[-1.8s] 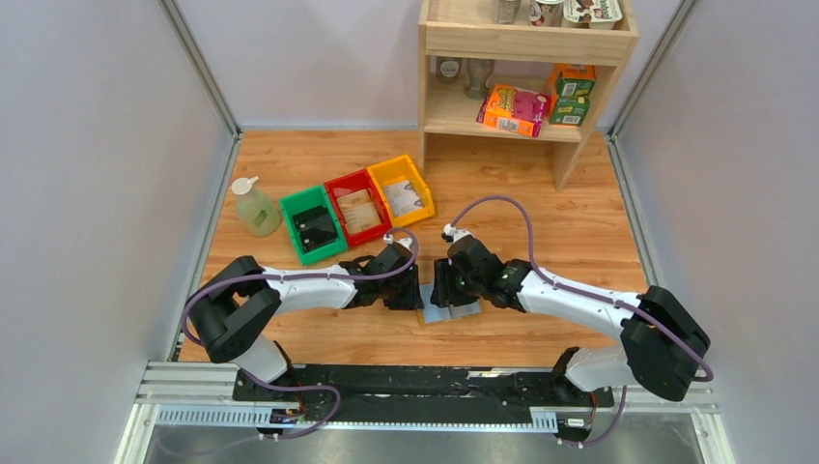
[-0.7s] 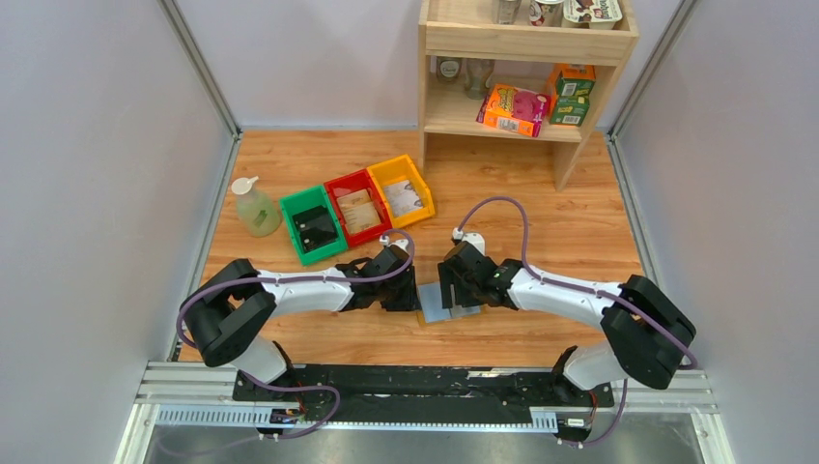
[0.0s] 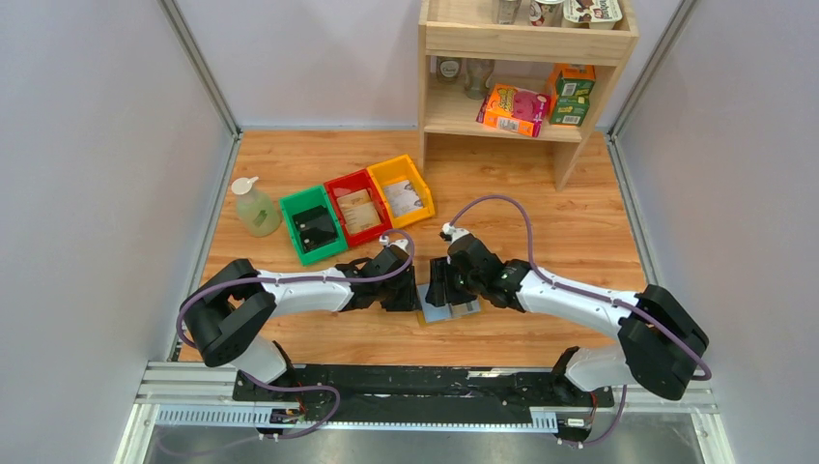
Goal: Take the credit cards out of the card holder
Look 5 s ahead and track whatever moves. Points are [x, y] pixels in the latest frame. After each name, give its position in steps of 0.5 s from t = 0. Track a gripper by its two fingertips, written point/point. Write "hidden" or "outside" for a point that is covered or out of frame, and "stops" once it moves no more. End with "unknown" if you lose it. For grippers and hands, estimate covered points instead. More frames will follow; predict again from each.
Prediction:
gold credit card: [465, 300] [465, 300] [465, 300] [465, 300] [457, 299] [440, 304] [436, 304] stops
robot's left gripper: [413, 307]/[421, 307] [395, 305]/[416, 303] [405, 302]/[428, 300] [415, 302]/[430, 300] [417, 302]/[428, 301] [416, 303]/[427, 302] [404, 301]/[422, 299] [419, 301]/[422, 300] [421, 300]/[421, 300] [409, 299]/[418, 299] [422, 302]/[423, 302]
robot's right gripper: [427, 299]/[444, 295] [424, 299]/[443, 295] [446, 292]/[471, 289] [446, 298]/[471, 295] [441, 295]/[461, 292] [421, 300]/[439, 297] [438, 292]/[452, 292] [442, 296]/[449, 297] [444, 298]/[445, 298] stops

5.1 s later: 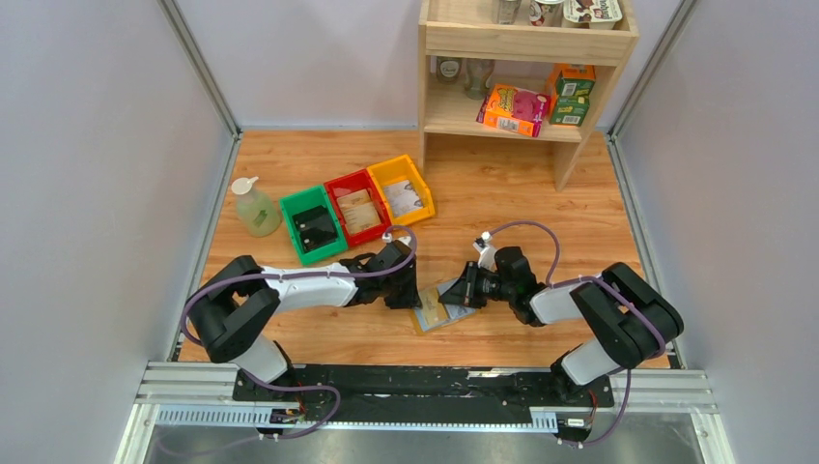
robot's left gripper: [422, 305]/[422, 305] [427, 306]/[427, 306] [424, 308]/[426, 307] [423, 308]/[425, 308] [419, 310]/[423, 310] [401, 316]/[410, 315] [412, 316]/[412, 316] [415, 316]/[415, 316] [419, 315]/[419, 315] [421, 314]/[421, 314] [424, 305]/[429, 305]

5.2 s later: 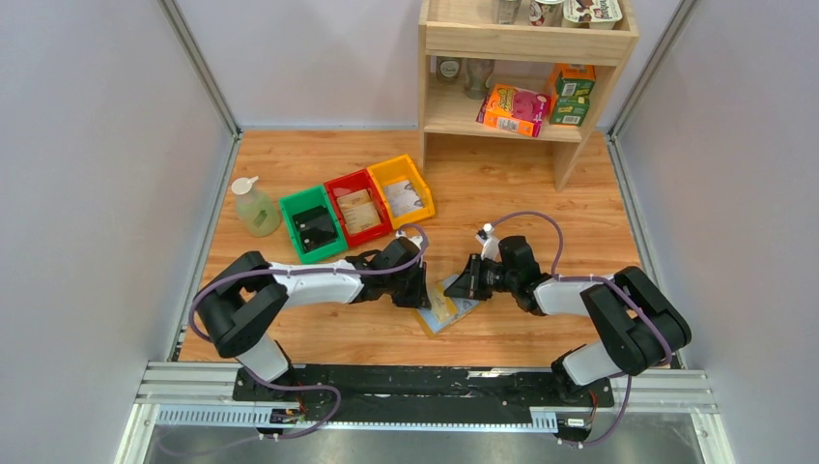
gold credit card: [442, 305] [443, 305] [455, 296] [470, 275] [478, 261] [470, 259] [467, 255] [438, 244] [370, 217] [363, 215] [362, 215]
robot's left gripper: [431, 307]/[431, 307] [433, 310]/[433, 310] [432, 310]/[432, 310] [411, 289]/[433, 291] [429, 275]/[449, 271] [448, 270]/[462, 261] [459, 265]/[464, 260] [443, 255]/[443, 255] [371, 220]/[371, 220] [359, 215]/[359, 215] [357, 214]/[366, 213]
robot's right gripper: [445, 291]/[445, 291] [443, 291]/[447, 291] [450, 285]/[450, 285] [479, 257]/[479, 257] [488, 253]/[488, 253] [478, 252]/[478, 252] [477, 249]/[477, 249] [481, 247]/[491, 258] [482, 253]/[510, 255] [470, 265]/[501, 261] [468, 267]/[499, 262]

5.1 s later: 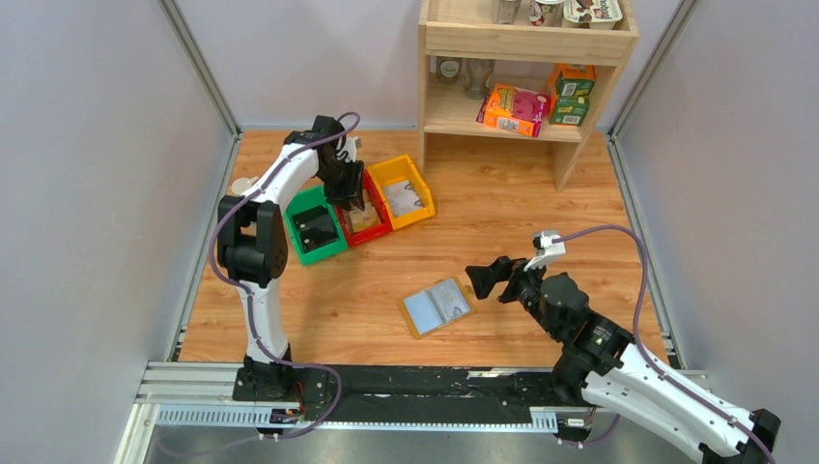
grey card with black stripe: [449, 300] [449, 300] [449, 300] [449, 300] [449, 300] [445, 299] [436, 305] [422, 313] stops
robot's left gripper: [350, 207]/[365, 206] [348, 197]/[373, 199] [388, 285]/[407, 288] [413, 301]/[428, 303] [411, 309]/[422, 311] [415, 309]/[424, 310] [405, 309]/[416, 310] [397, 302]/[411, 301] [400, 301]/[412, 300] [408, 311]/[411, 311] [406, 308]/[414, 307]
robot's right gripper: [468, 268]/[500, 263] [458, 278]/[492, 270] [447, 290]/[464, 285] [450, 301]/[463, 298] [449, 303]/[460, 300] [438, 298]/[445, 296] [426, 303]/[434, 301] [418, 311]/[426, 308] [423, 311]/[434, 307] [427, 308]/[436, 306] [428, 302]/[436, 300]

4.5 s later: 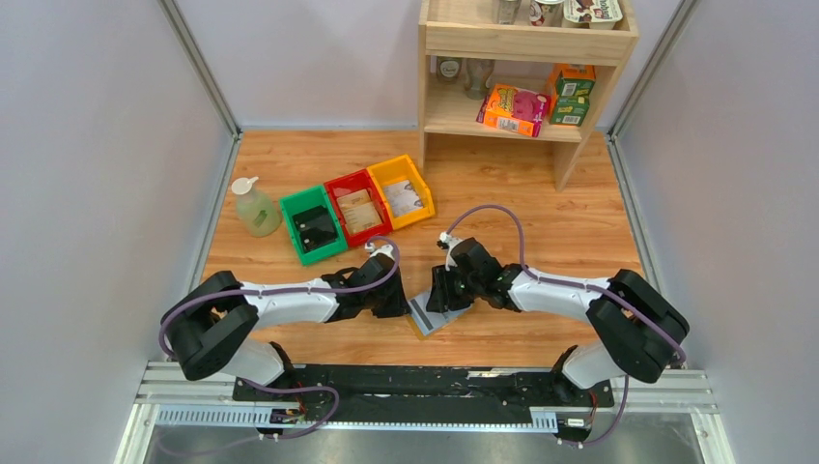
robot's right gripper: [427, 308]/[436, 306] [428, 301]/[436, 300] [431, 300]/[439, 299] [434, 300]/[437, 300] [439, 298]/[439, 298] [440, 296]/[440, 296] [441, 294]/[441, 294] [439, 292]/[443, 292] [432, 294]/[437, 294] stops

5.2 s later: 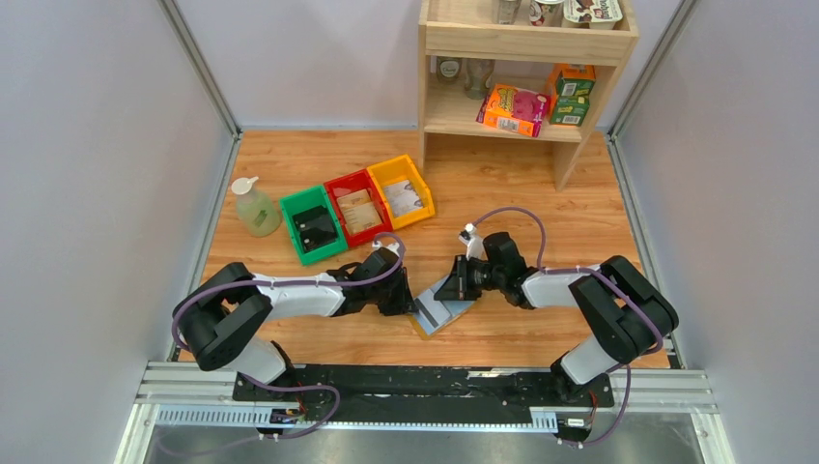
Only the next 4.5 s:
grey card with black stripe: [431, 311] [424, 313] [419, 311] [419, 310] [418, 312] [415, 315] stops
robot's left gripper: [417, 311]/[417, 311] [407, 308]/[412, 307] [405, 310]/[410, 309] [408, 311]/[408, 311] [406, 311]/[406, 311] [393, 306]/[410, 305] [382, 315]/[401, 311] [396, 309]/[404, 308] [398, 308]/[398, 308] [394, 289]/[406, 289]

